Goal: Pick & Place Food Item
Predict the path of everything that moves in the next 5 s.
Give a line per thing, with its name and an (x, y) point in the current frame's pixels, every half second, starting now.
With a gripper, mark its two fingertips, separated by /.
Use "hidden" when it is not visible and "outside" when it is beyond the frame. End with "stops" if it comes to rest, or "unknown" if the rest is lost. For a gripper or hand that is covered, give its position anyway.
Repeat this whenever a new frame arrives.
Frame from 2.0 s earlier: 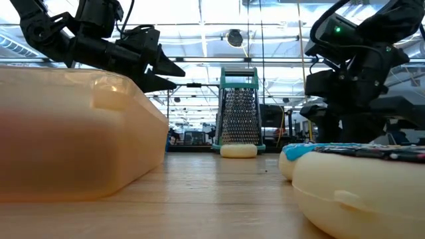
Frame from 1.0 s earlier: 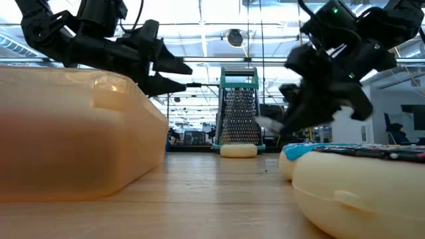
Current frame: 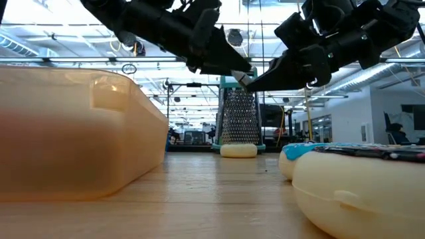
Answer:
small white food item: (242, 79) (242, 73) (242, 68) (242, 62) hidden hidden hidden hidden hidden hidden hidden
robot's left gripper: (240, 74)/(247, 69) (238, 68)/(244, 64) (242, 63)/(244, 61) (236, 59)/(238, 57) (181, 79)/(184, 78) (144, 117)/(148, 116) (143, 124)/(148, 123) (139, 125)/(153, 122) (175, 90)/(187, 83) (198, 56)/(206, 46) (197, 59)/(205, 49)
robot's right gripper: (249, 88)/(248, 88) (250, 74)/(249, 75) (250, 74)/(249, 74) (252, 65)/(251, 69) (275, 59)/(271, 64) (276, 60)/(272, 64) (276, 60)/(272, 64) (276, 61)/(273, 66) (273, 73)/(271, 78) (250, 121)/(255, 123) (243, 152)/(251, 158)

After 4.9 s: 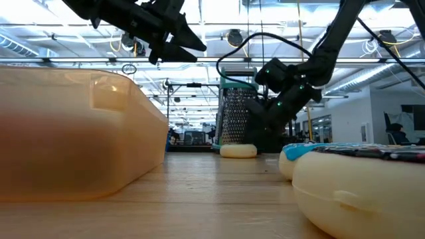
white frosted toy donut: (238, 151) (238, 129) (233, 66) (231, 58) (216, 63) (170, 74) (130, 92) hidden hidden hidden hidden
robot's left gripper: (197, 60)/(205, 49) (194, 66)/(204, 53) (211, 70)/(222, 51) (220, 63)/(227, 48) (216, 56)/(217, 54) (169, 68)/(170, 67) (114, 89)/(115, 88) (113, 120)/(114, 119) (111, 128)/(114, 127) (112, 125)/(117, 124) (125, 100)/(130, 101)
robot's right gripper: (243, 150)/(251, 157) (238, 127)/(239, 129) (234, 63)/(234, 63) (232, 51)/(232, 51) (242, 60)/(244, 62) (274, 69)/(274, 73) (280, 71)/(280, 76) (280, 72)/(280, 76) (280, 72)/(280, 76) (280, 72)/(280, 76) (281, 76)/(281, 80)

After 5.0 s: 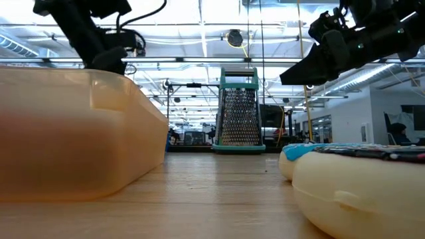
blue frosted toy donut: (333, 164) (333, 164) (333, 164) (336, 165) (342, 164) (349, 152) (357, 141) (314, 113) (270, 85) (243, 64) (238, 57)
robot's left gripper: (125, 100)/(130, 101) (140, 83)/(147, 81) (153, 73)/(162, 68) (153, 73)/(162, 67) (153, 74)/(163, 67) (152, 74)/(163, 67) (153, 74)/(163, 67) (161, 66)/(172, 55) (209, 67)/(218, 52) (228, 60)/(236, 45) (227, 59)/(235, 45)
robot's right gripper: (281, 76)/(281, 80) (294, 67)/(286, 76) (338, 110)/(320, 123) (345, 152)/(327, 163) (347, 119)/(327, 146) (351, 152)/(328, 171) (342, 139)/(326, 151) (281, 52)/(279, 54) (250, 66)/(250, 66) (245, 57)/(245, 56) (241, 47)/(242, 47)

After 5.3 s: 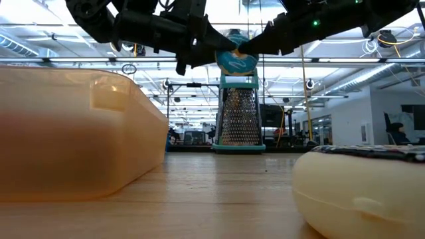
blue frosted toy donut: (236, 55) (217, 57) (180, 64) hidden hidden hidden hidden hidden hidden hidden hidden
robot's left gripper: (228, 57)/(234, 48) (220, 52)/(220, 51) (183, 53)/(183, 52) (135, 83)/(136, 81) (117, 120)/(118, 118) (125, 105)/(126, 103) (118, 119)/(119, 117) (118, 119)/(120, 116) (118, 118)/(120, 116) (117, 126)/(119, 124) (116, 131)/(121, 126)
robot's right gripper: (241, 48)/(242, 48) (245, 46)/(247, 49) (273, 53)/(272, 58) (281, 57)/(280, 63) stops

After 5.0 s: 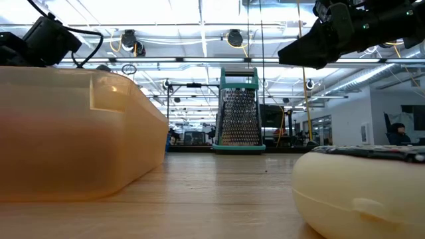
chocolate frosted toy donut: (390, 199) (390, 199) (390, 199) (390, 199) (390, 199) (390, 199) (392, 191) (395, 167) (394, 169) (362, 149) (246, 54)
robot's left gripper: (116, 131)/(121, 126) (118, 128)/(129, 114) (120, 126)/(130, 112) (127, 117)/(135, 107) (144, 83)/(151, 75) (155, 57)/(159, 45) (153, 59)/(159, 45) (154, 54)/(160, 41) (154, 52)/(160, 38) (154, 52)/(160, 38) (160, 56)/(165, 42)
robot's right gripper: (280, 54)/(279, 59) (280, 54)/(280, 60) (280, 55)/(280, 61) (281, 56)/(280, 62) (285, 53)/(281, 62) (327, 59)/(299, 72) (418, 96)/(329, 114) (381, 158)/(318, 169) outside/(360, 181) (346, 137)/(344, 138) (247, 35)/(247, 35)

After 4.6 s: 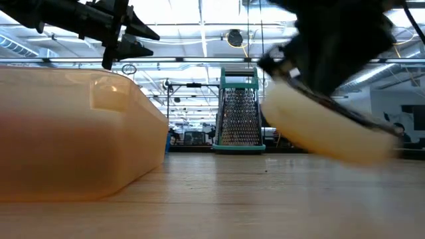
chocolate frosted toy donut: (331, 122) (225, 37) (230, 41) (230, 39) (228, 35) (224, 30) (185, 34) (134, 75) hidden hidden hidden
robot's left gripper: (154, 52)/(160, 38) (166, 56)/(172, 41) (209, 36)/(214, 23) (216, 35)/(223, 24) (215, 38)/(222, 26) (222, 27)/(225, 14) (200, 25)/(200, 23) (134, 63)/(133, 62) (123, 109)/(122, 109) (113, 119)/(112, 119) (115, 118)/(113, 117)
robot's right gripper: (322, 107)/(320, 108) (242, 34)/(242, 34) (244, 41)/(244, 41) (242, 35)/(242, 36) (242, 29)/(242, 29) (240, 23)/(241, 24) (246, 24)/(249, 31) (257, 33)/(260, 39) stops

